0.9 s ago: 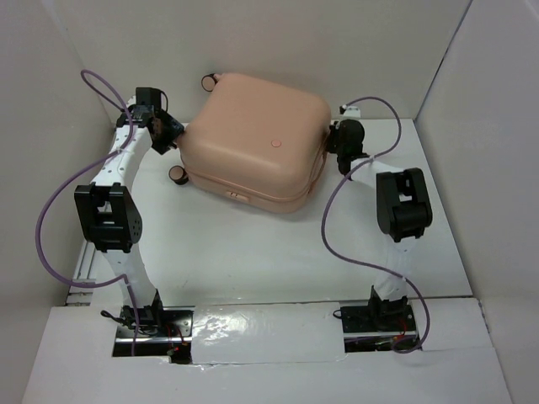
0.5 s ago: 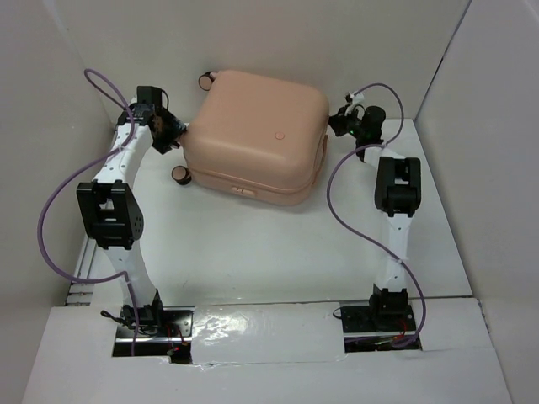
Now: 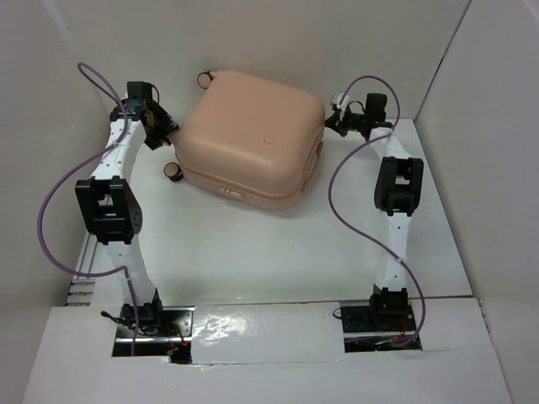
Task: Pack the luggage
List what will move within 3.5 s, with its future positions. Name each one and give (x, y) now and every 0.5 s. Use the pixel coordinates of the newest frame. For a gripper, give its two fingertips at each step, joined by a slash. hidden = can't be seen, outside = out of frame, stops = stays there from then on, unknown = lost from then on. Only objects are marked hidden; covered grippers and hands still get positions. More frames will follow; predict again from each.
pink hard-shell suitcase: (248, 139) (239, 137) (219, 151) (213, 153) stops
robot's left gripper: (163, 145)/(176, 131) (152, 141)/(167, 129) (133, 122)/(146, 115) (128, 114)/(142, 108) (149, 102)/(157, 99) (197, 102)/(197, 102) (188, 126)/(215, 118) (169, 192)/(199, 181)
robot's right gripper: (320, 124)/(320, 124) (310, 122)/(310, 122) (296, 159)/(296, 159) (288, 167)/(288, 167) (280, 134)/(280, 134) (280, 124)/(296, 115) (323, 97)/(350, 99) (348, 157)/(377, 164)

